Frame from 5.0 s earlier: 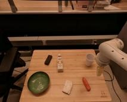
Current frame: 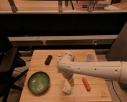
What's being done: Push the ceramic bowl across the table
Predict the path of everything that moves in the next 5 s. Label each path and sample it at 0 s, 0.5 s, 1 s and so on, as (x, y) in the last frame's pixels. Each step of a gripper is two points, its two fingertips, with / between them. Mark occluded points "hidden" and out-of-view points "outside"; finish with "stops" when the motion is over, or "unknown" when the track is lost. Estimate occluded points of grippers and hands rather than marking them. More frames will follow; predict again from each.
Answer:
robot's right gripper: (71, 84)/(62, 72) (70, 85)/(61, 74) (70, 86)/(61, 75) (70, 86)/(60, 75) (70, 86)/(60, 75) (70, 86)/(60, 76) (70, 86)/(60, 76) (70, 87)/(59, 76) stops

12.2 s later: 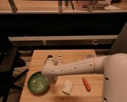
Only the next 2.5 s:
robot's right gripper: (52, 84)/(51, 84) (52, 83)/(51, 83) (50, 83)/(49, 83) (50, 82)/(49, 82) (50, 82)/(49, 82) (48, 81)/(47, 82)

